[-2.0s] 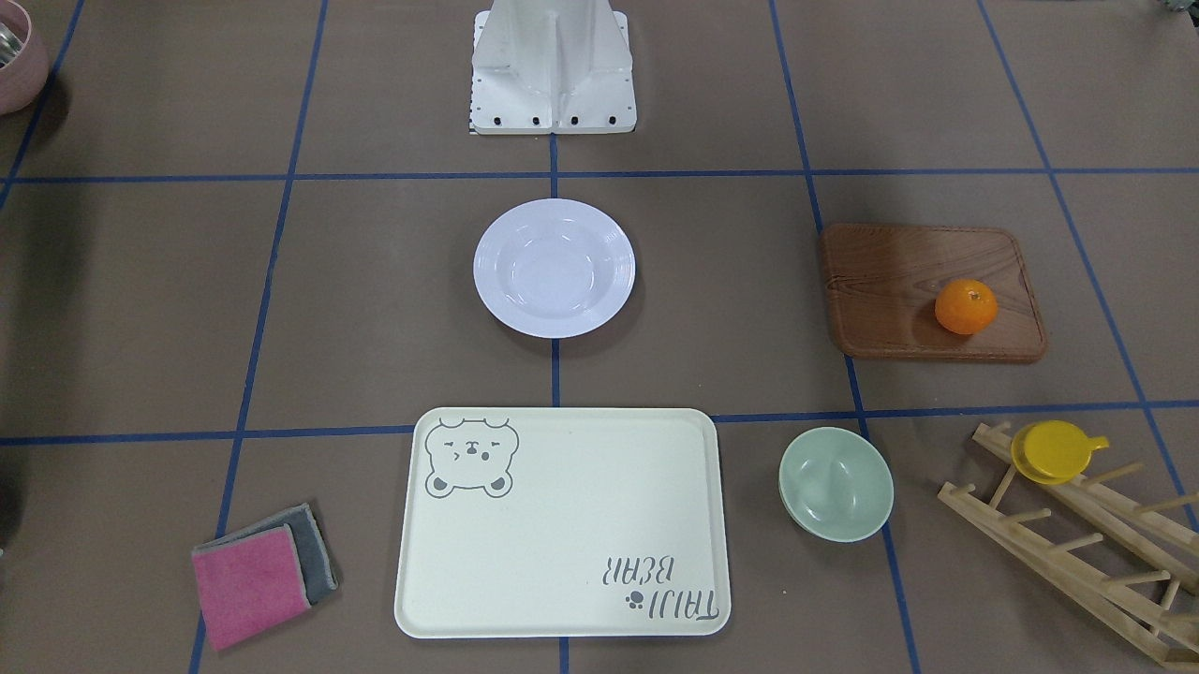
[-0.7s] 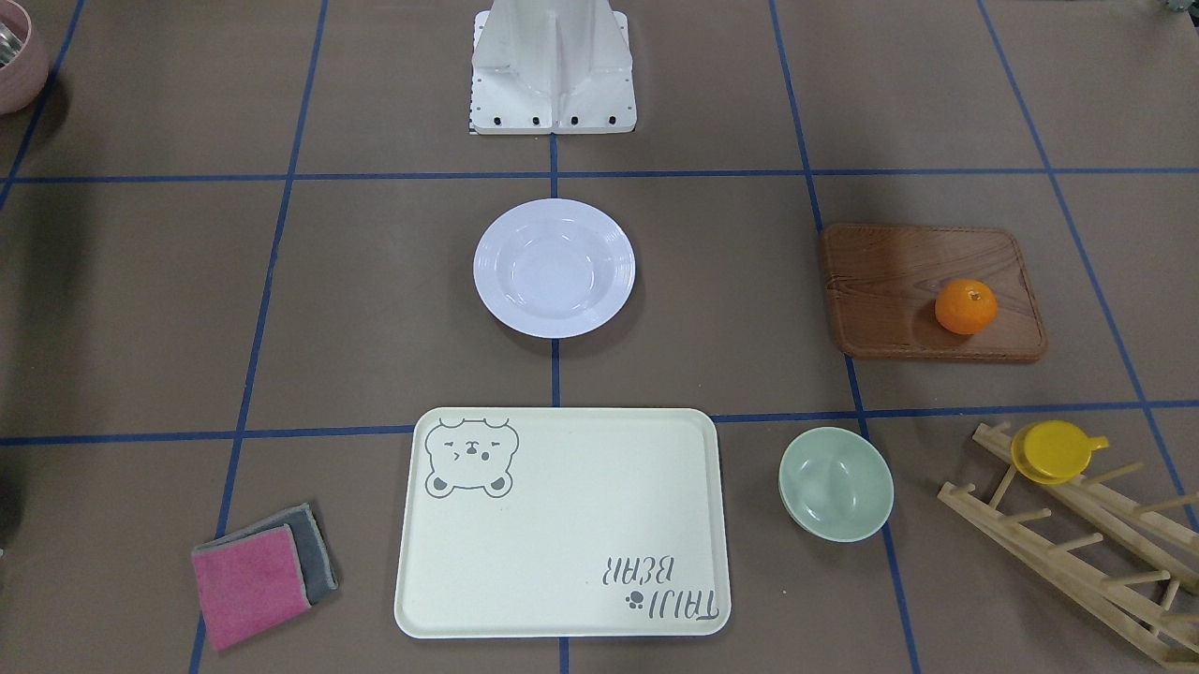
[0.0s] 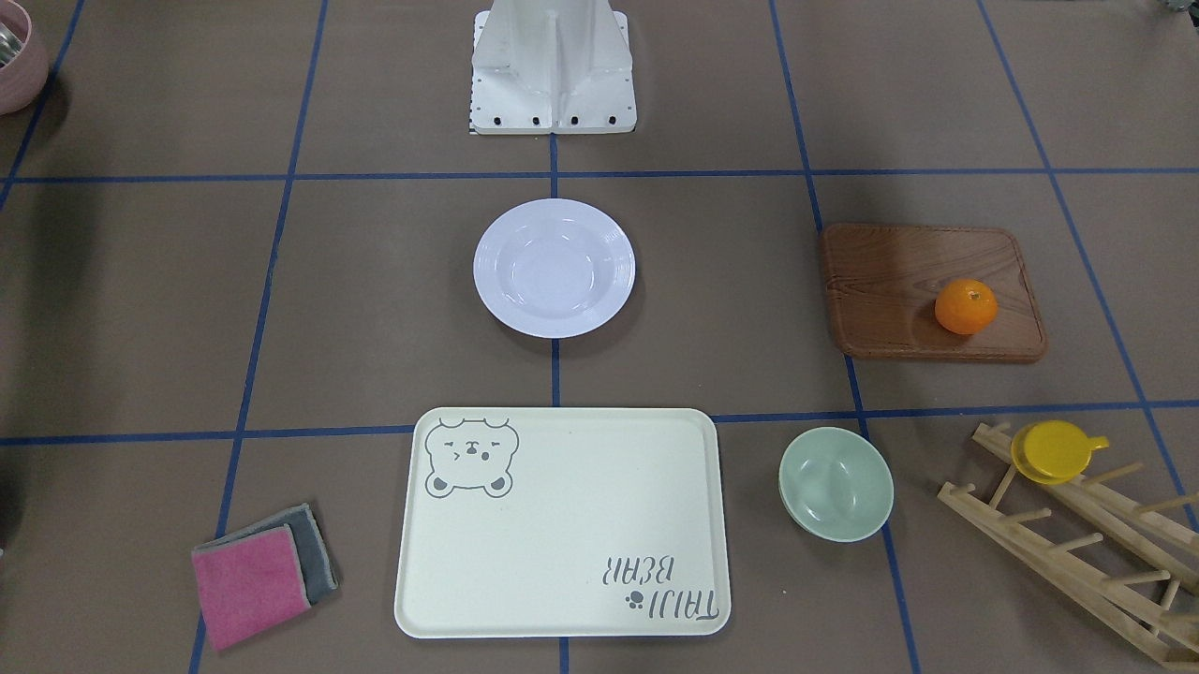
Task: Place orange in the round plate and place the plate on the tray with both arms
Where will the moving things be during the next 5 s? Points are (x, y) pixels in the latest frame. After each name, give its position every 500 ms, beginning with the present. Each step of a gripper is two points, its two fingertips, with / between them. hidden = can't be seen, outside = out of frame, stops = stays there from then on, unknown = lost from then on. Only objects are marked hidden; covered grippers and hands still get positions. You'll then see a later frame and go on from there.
orange: (965, 307) (965, 307) (965, 307) (965, 307) (965, 307) (965, 307) (964, 308) (962, 309) (921, 310) (794, 304) (672, 292)
robot's left gripper: outside outside/(1143, 274) (1094, 303)/(1020, 280) (1028, 302)/(959, 277) (1013, 305)/(947, 282) (1010, 313)/(946, 290) (1004, 321)/(941, 297) (994, 320)/(936, 299) (958, 325)/(908, 306) (842, 328)/(792, 310) (697, 300)/(644, 286)
robot's right gripper: outside outside outside outside outside outside outside outside outside outside (36, 324)/outside

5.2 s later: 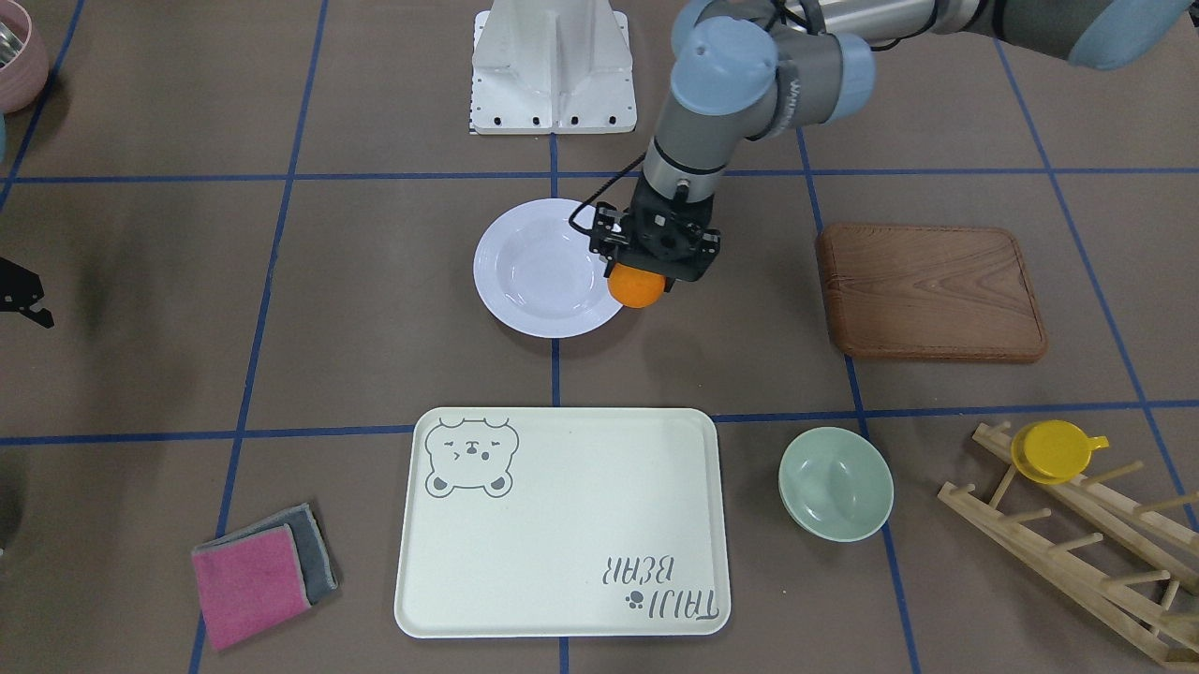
orange: (637, 281) (561, 266) stops
robot's left gripper: (664, 288)/(611, 275) (587, 271)/(536, 261) (579, 274)/(531, 266) (581, 269)/(534, 261) (586, 267)/(527, 257) (604, 267)/(539, 254) (717, 281)/(645, 265) (859, 315)/(783, 300) (954, 325)/(875, 308) (965, 326)/(887, 309) (965, 326)/(887, 310)
robot's right gripper: (44, 324)/outside (56, 324)/outside (57, 324)/outside (57, 325)/outside (67, 325)/outside (147, 327)/(72, 365) (296, 315)/(230, 344) (417, 280)/(363, 299) (466, 230)/(426, 251) (433, 194)/(411, 224) (479, 204)/(445, 227)

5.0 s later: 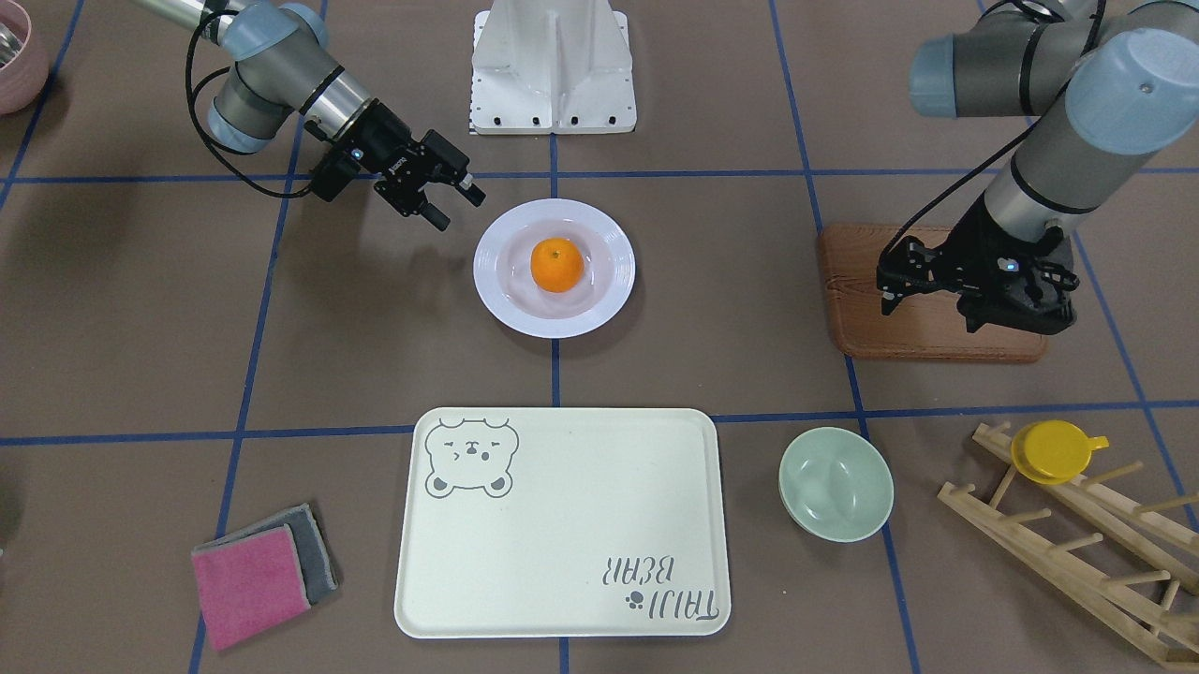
orange: (556, 264) (556, 264) (556, 264) (559, 264) (571, 267) (579, 274) (584, 285) (588, 298) (588, 383) (587, 468) (586, 534)
white round plate: (555, 268) (555, 268) (555, 268) (557, 268) (567, 269) (569, 273) (563, 279) (558, 287) (560, 368) (562, 449) (564, 511)
robot's right gripper: (479, 205)/(445, 227) (504, 217)/(470, 235) (516, 224)/(482, 241) (519, 235)/(488, 249) (514, 244)/(504, 249) (513, 245)/(510, 247) (507, 243)/(506, 244) (497, 254)/(497, 255) (501, 340)/(500, 341) (511, 425)/(510, 425) (522, 448)/(521, 447)

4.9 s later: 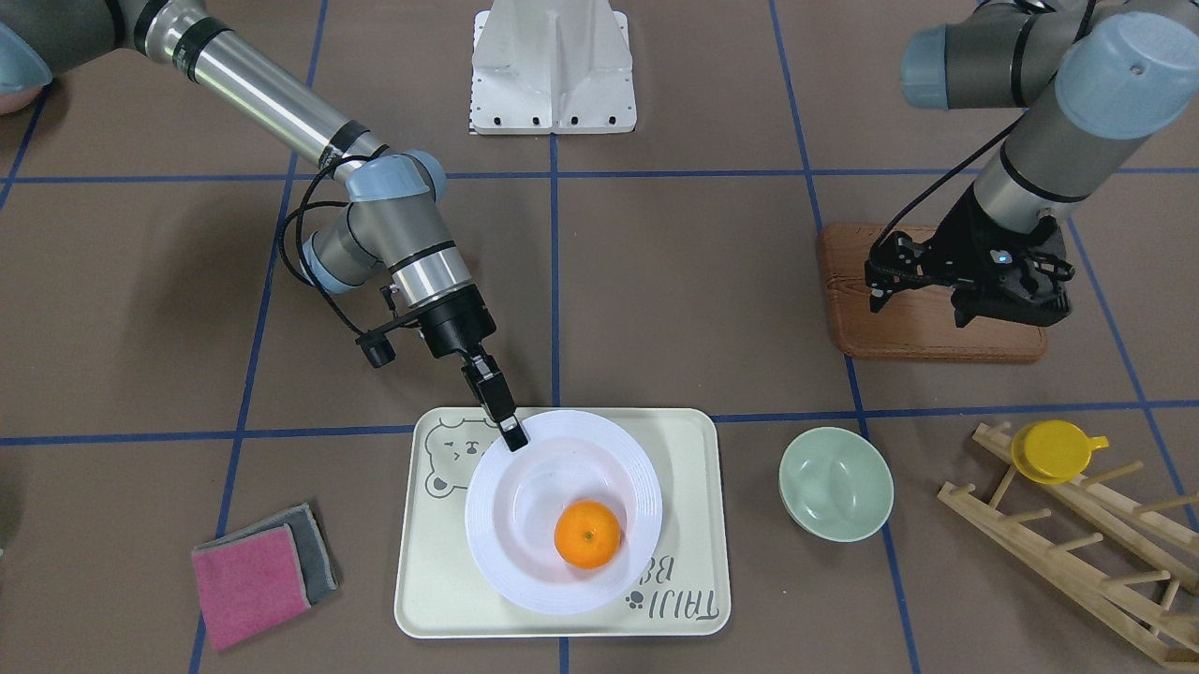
robot's left gripper: (954, 321)/(876, 307) (952, 322)/(874, 307) (951, 321)/(871, 307) (948, 316)/(868, 301) (950, 315)/(871, 299) (961, 320)/(882, 296) (1002, 331)/(923, 298) (1085, 329)/(1002, 296) (1143, 318)/(1059, 283) (1197, 316)/(1117, 280) outside/(1171, 280)
robot's right gripper: (520, 447)/(520, 446) (522, 449)/(521, 448) (517, 442)/(510, 436) (506, 366)/(488, 366) (504, 335)/(460, 354) (426, 373)/(369, 403) (305, 399)/(240, 437) (202, 404)/(132, 446) (89, 397)/(13, 443) (14, 378)/outside outside

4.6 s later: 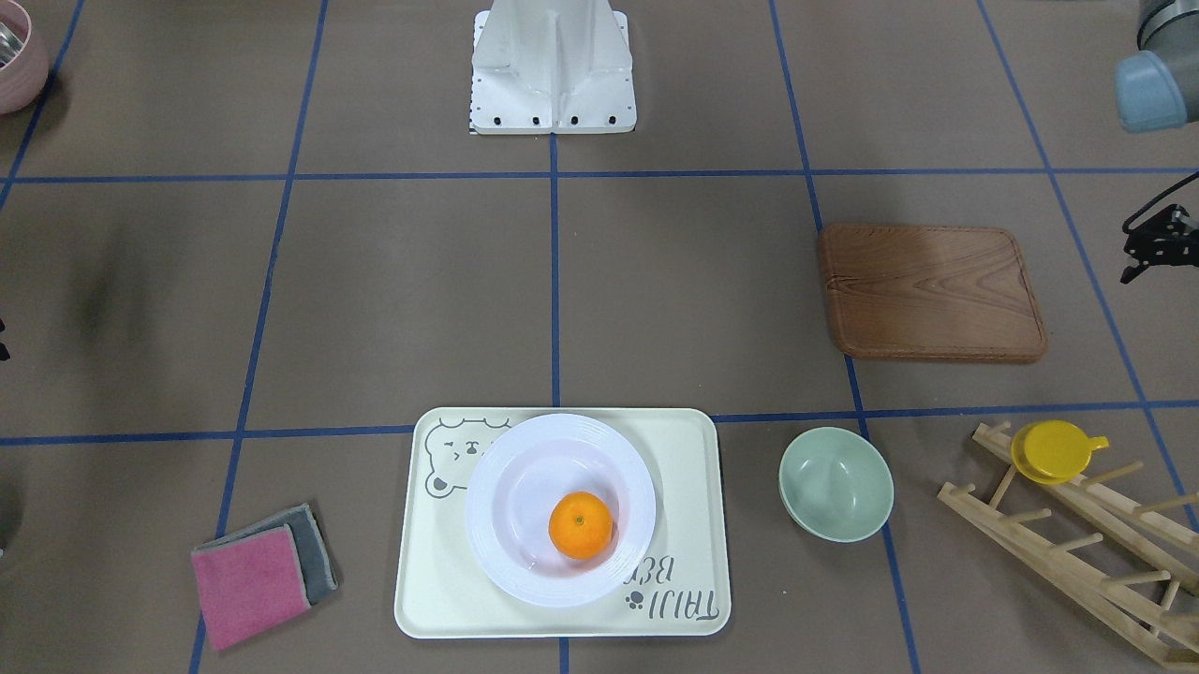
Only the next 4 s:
robot's left gripper: outside/(1128, 279) outside/(1177, 279) outside outside outside stops
robot's right gripper: (0, 359)/outside outside outside outside outside outside outside outside outside

